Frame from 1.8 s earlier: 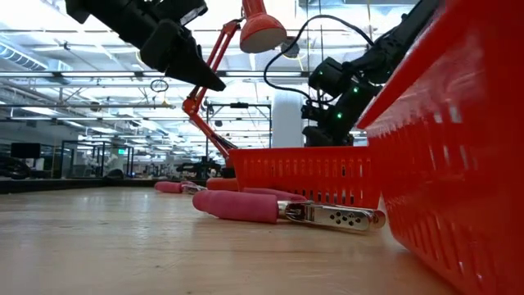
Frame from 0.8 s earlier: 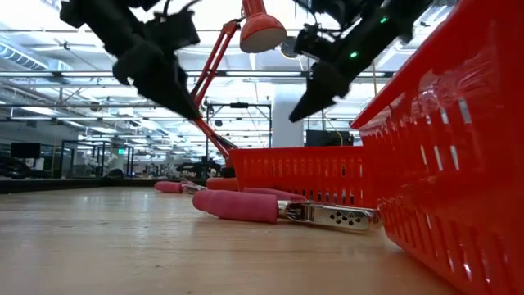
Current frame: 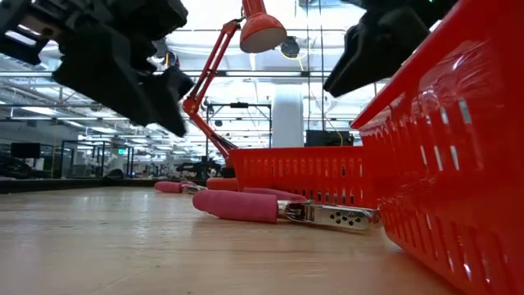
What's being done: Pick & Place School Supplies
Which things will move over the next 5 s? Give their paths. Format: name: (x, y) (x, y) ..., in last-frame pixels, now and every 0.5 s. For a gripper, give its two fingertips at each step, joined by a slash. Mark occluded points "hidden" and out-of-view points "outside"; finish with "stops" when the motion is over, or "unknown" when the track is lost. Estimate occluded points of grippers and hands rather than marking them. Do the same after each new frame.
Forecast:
pink-handled hole punch: (277, 208) (277, 208) (277, 208) (276, 207) (258, 194) (243, 137) (273, 38) (373, 2) hidden hidden hidden
robot's left gripper: (183, 134)/(153, 125) (214, 180)/(182, 181) (246, 183)/(220, 189) (242, 218)/(216, 229) (225, 220)/(220, 223) (197, 157)/(191, 157) (232, 24)/(226, 17) outside outside outside (505, 67)/(521, 41)
robot's right gripper: (330, 105)/(326, 99) (345, 87)/(339, 84) (359, 85)/(352, 84) (360, 85)/(354, 85) (360, 83)/(355, 84) (360, 83)/(355, 84) (356, 85)/(352, 84) (354, 89)/(352, 84) (354, 95)/(354, 89) stops

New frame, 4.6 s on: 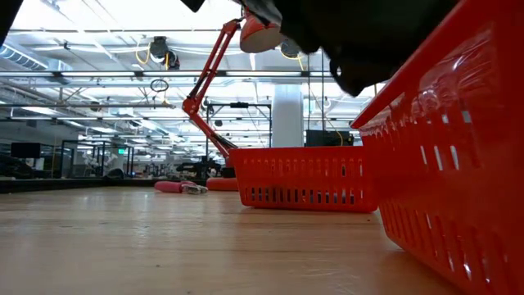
pink-handled hole punch: (179, 188) (179, 188) (179, 188) (179, 188) (179, 188) (178, 187) (179, 186) (180, 185) (185, 142) (204, 69) (282, 24)
robot's left gripper: outside (511, 61)/outside (382, 34)/(380, 22) (193, 136)/(185, 139) (169, 154)/(166, 161) (174, 174)/(166, 184) (164, 196)/(158, 202) (165, 198)/(164, 199) (173, 150)/(172, 150) (174, 85)/(170, 83) (253, 50)/(246, 46)
robot's right gripper: (354, 95)/(354, 89) (354, 96)/(354, 89) (354, 95)/(354, 89) (358, 98)/(356, 94) (357, 102)/(352, 98) (356, 106)/(349, 99) (357, 107)/(349, 99) (357, 107)/(349, 99) (347, 112)/(343, 105) (335, 128)/(336, 119) (334, 140)/(336, 130)

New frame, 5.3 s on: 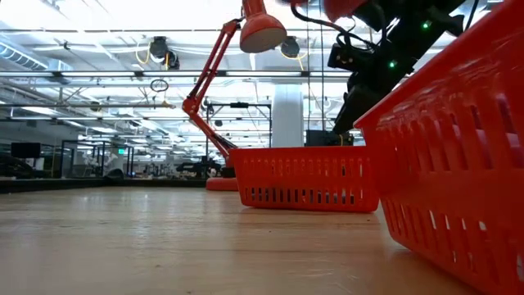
pink-handled hole punch: (337, 2) (444, 2) hidden hidden hidden hidden hidden hidden hidden hidden hidden
robot's left gripper: outside outside outside outside (341, 4)/outside (158, 71)/(138, 57) outside outside outside outside outside
robot's right gripper: (332, 139)/(335, 130) (333, 140)/(336, 131) (335, 141)/(338, 132) (335, 141)/(338, 133) (333, 139)/(336, 130) (320, 40)/(317, 43) outside outside outside/(375, 7) stops

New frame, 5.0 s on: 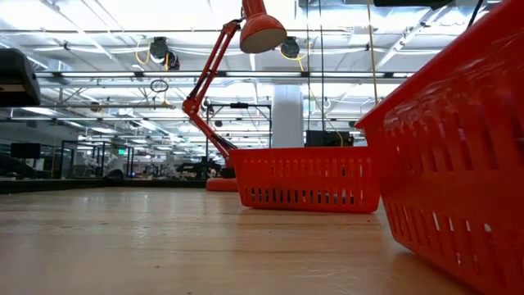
pink-handled hole punch: hidden hidden (65, 79) (195, 12) (320, 32) (330, 61) (341, 90) (349, 102) (353, 99) (357, 82) (386, 49)
robot's left gripper: outside outside (35, 100)/outside outside (350, 1)/(329, 7) (319, 95)/(311, 103) (312, 108)/(307, 115) (319, 106)/(315, 114) (324, 102)/(324, 103) (302, 75)/(301, 76) (233, 49)/(231, 49)
robot's right gripper: outside/(375, 10) outside/(375, 11) outside/(375, 11) (383, 0)/(371, 15) (373, 16)/(364, 27) outside/(368, 24) (368, 72)/(357, 88) (358, 116)/(349, 130) (351, 134)/(350, 136) (344, 117)/(343, 118) (370, 109)/(368, 111)

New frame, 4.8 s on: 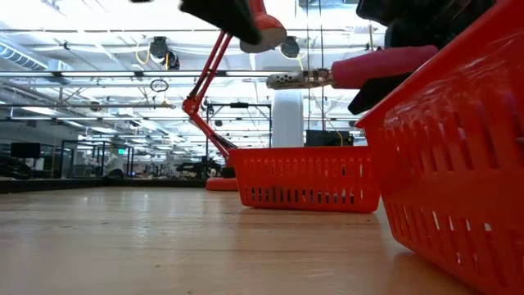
pink-handled hole punch: (362, 69) (422, 20) (456, 21) (483, 23) hidden hidden hidden hidden hidden hidden hidden
robot's left gripper: (263, 42)/(262, 42) (199, 77)/(197, 77) (184, 106)/(182, 107) (191, 99)/(189, 99) (191, 99)/(190, 99) (191, 98)/(190, 99) (187, 85)/(185, 85) outside (104, 17)/(101, 15) outside outside
robot's right gripper: (352, 115)/(351, 117) (424, 83)/(420, 87) outside outside outside outside (497, 42)/(447, 57) outside (481, 11)/(452, 34) outside/(495, 37) outside

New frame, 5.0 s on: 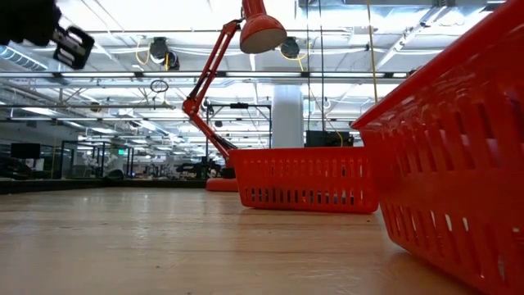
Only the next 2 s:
robot's left gripper: outside (79, 45)/(76, 42) (114, 69)/(112, 68) (104, 60)/(101, 59) (107, 51)/(105, 49)
robot's right gripper: outside outside (436, 69)/(416, 79) (444, 39)/(424, 49) (440, 48)/(421, 58)

